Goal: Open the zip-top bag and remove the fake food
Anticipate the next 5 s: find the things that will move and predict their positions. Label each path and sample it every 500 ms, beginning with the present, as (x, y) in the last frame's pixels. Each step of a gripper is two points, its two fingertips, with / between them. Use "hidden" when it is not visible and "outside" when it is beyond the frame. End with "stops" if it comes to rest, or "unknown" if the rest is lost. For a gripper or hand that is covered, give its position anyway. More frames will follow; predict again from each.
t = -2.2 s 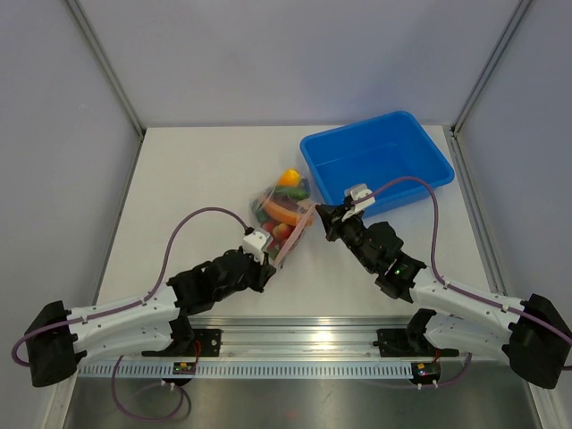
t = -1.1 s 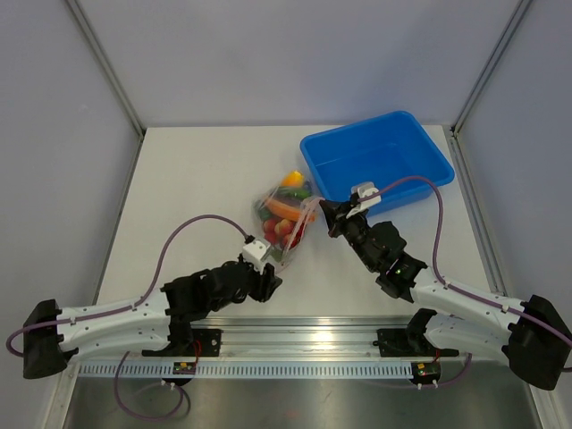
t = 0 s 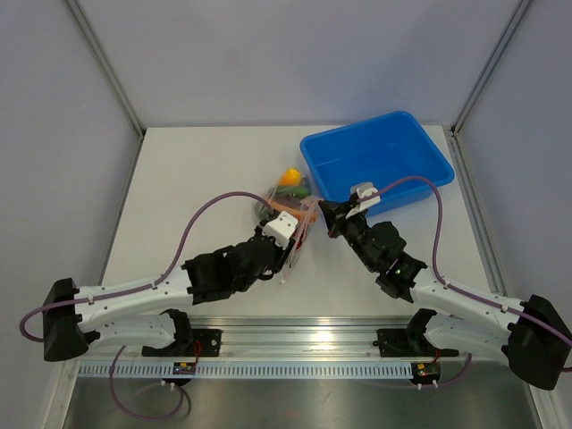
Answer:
clear zip-top bag: (286, 216) (286, 216) (286, 216) (284, 213) (275, 207) (245, 207) (200, 211) (211, 214) (213, 216) stops
red fruit bunch with leaves: (284, 236) (284, 235) (283, 235) (281, 233) (267, 228) (233, 226) (198, 227) (213, 227) (221, 229) (231, 232) (231, 233)
orange and dark red food slice: (291, 210) (290, 210) (290, 210) (287, 210) (268, 209) (228, 208) (187, 206) (189, 212) (191, 214) (196, 215) (205, 216)
yellow fake pepper: (290, 178) (290, 178) (290, 179) (292, 179) (291, 183) (256, 187) (191, 191) (189, 191) (190, 193) (192, 195) (198, 195)
green chili pepper: (290, 191) (291, 191) (291, 191) (289, 192) (280, 191) (246, 193) (188, 200) (191, 202) (192, 205) (193, 207) (196, 208)
dark green cucumber: (265, 213) (265, 214) (265, 214) (265, 214) hidden hidden (180, 218) (182, 224) (183, 226) (185, 228) (189, 229)
robot's left gripper: (277, 236)/(289, 244) (283, 234)/(294, 242) (294, 236)/(300, 241) (286, 225)/(286, 225) (261, 208)/(261, 208) (228, 208)/(228, 208) (222, 210)/(222, 210) (234, 209)/(234, 209) (236, 210)/(236, 210) (240, 213)/(240, 213) (242, 213)/(242, 213)
robot's right gripper: (321, 200)/(321, 200) (320, 201)/(320, 201) (320, 201)/(320, 201) (318, 200)/(318, 200) (298, 209)/(298, 209) (252, 191)/(252, 191) (237, 192)/(241, 190) (271, 200)/(286, 194) (259, 221)/(272, 213) (244, 237)/(257, 227) (239, 238)/(255, 227)

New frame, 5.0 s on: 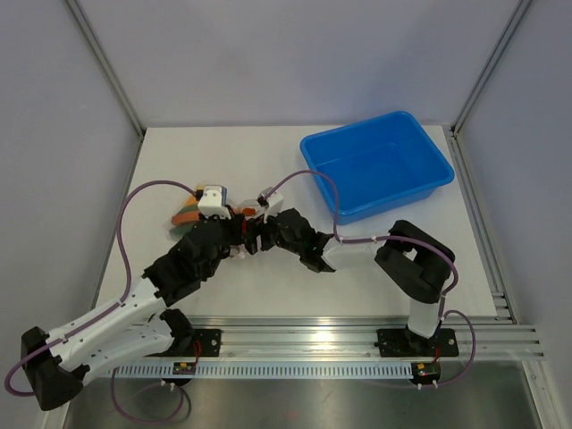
robot's right gripper: (238, 238)/(255, 227) (241, 233)/(246, 230) (240, 234)/(247, 229) (234, 250)/(245, 240) (234, 255)/(244, 248) (232, 257)/(239, 253) (230, 264)/(234, 261) (235, 265)/(235, 265) (245, 243)/(245, 243) (253, 240)/(256, 238) (250, 254)/(256, 249)

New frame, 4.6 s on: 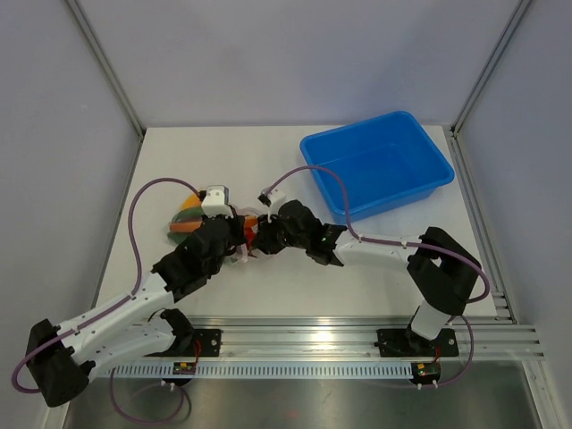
red fruit bunch with leaves: (241, 239) (240, 239) (240, 239) (241, 238) (248, 236) (256, 240) (255, 240) (255, 239) (257, 237) (262, 231) (285, 212)
robot's right gripper: (253, 243)/(256, 241) (248, 256)/(256, 250) (245, 258)/(250, 254) (248, 255)/(248, 255) (256, 241)/(256, 241) (270, 232)/(270, 232) (269, 239)/(280, 233) (267, 254)/(277, 249) (269, 255)/(269, 255) (278, 242)/(278, 242) (296, 227)/(297, 227)

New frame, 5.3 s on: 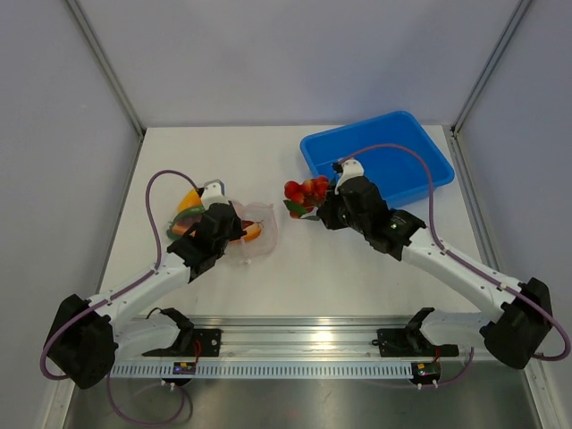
red fruit bunch with leaves: (306, 197) (344, 174) (376, 155) (382, 154) (379, 175) stops
yellow fake pepper: (190, 201) (190, 202) (189, 202) (189, 202) (189, 202) (189, 202) (189, 202) (189, 203) (190, 204) (192, 205) (207, 201)
green chili pepper: (189, 213) (189, 213) (189, 214) (189, 214) (189, 214) (189, 214) (189, 214) (189, 214) (190, 215) (192, 217) (211, 214)
dark green cucumber: (189, 239) (189, 239) (189, 239) (189, 239) (189, 239) (189, 239) (189, 239) (189, 239) hidden hidden (198, 249)
robot's right gripper: (320, 212)/(320, 212) (360, 184)/(360, 184) (382, 166)/(382, 166) (384, 165)/(385, 166) (373, 163)/(386, 169) (351, 168)/(363, 172) (296, 205)/(308, 201) (272, 229)/(283, 220) (257, 239)/(266, 228) (248, 241)/(257, 227) (246, 244)/(254, 227)

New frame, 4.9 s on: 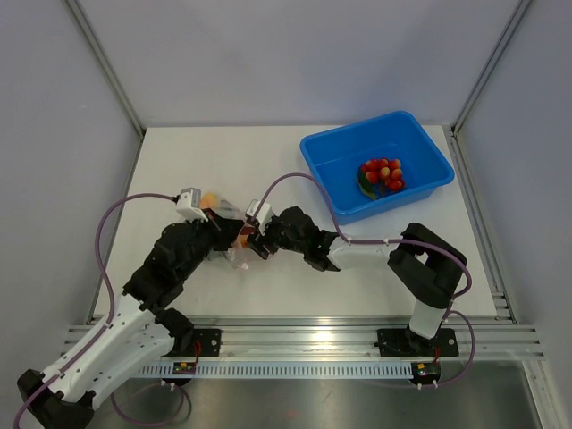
robot's left gripper: (242, 220)/(242, 220) (238, 223)/(238, 223) (233, 225)/(234, 225) (211, 224)/(239, 215) (181, 217)/(207, 197) (165, 240)/(178, 211) (167, 252)/(177, 225) (174, 238)/(180, 224) (176, 233)/(182, 221) stops
robot's right gripper: (246, 244)/(255, 227) (244, 253)/(251, 234) (244, 247)/(250, 231) (247, 243)/(255, 228) (249, 249)/(256, 234) (249, 254)/(256, 238) (249, 260)/(256, 240) (246, 257)/(253, 236) (248, 246)/(254, 234) (250, 240)/(251, 239) (247, 240)/(248, 239)

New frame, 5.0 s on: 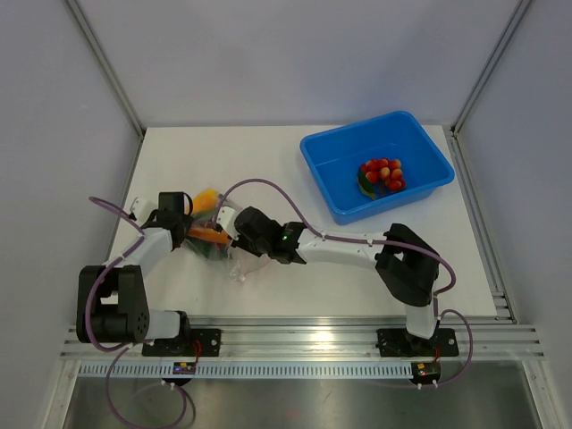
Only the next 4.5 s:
clear zip-top bag: (223, 234) (229, 234) (233, 228) (236, 225) stops
orange and dark red food slice: (216, 233) (239, 232) (266, 218) (299, 180) (327, 155) (346, 152) (352, 166) (356, 171) stops
dark green cucumber: (204, 248) (208, 248) (211, 245) (213, 244) (216, 244) (218, 244) stops
small peach-colored egg: hidden hidden (240, 220) (246, 227) (252, 235) (257, 238) stops
robot's left gripper: (177, 235)/(183, 223) (178, 239)/(184, 228) (178, 240)/(184, 229) (179, 241)/(185, 230) (185, 242)/(191, 231) (186, 243)/(192, 231) stops
robot's right gripper: (248, 240)/(248, 238) (273, 242)/(274, 240) (309, 233)/(310, 231) (336, 211)/(338, 210) (363, 180)/(365, 180) (361, 180)/(363, 180) (354, 180)/(365, 177) (342, 179)/(359, 174) (297, 209)/(312, 202) (285, 223)/(297, 217)

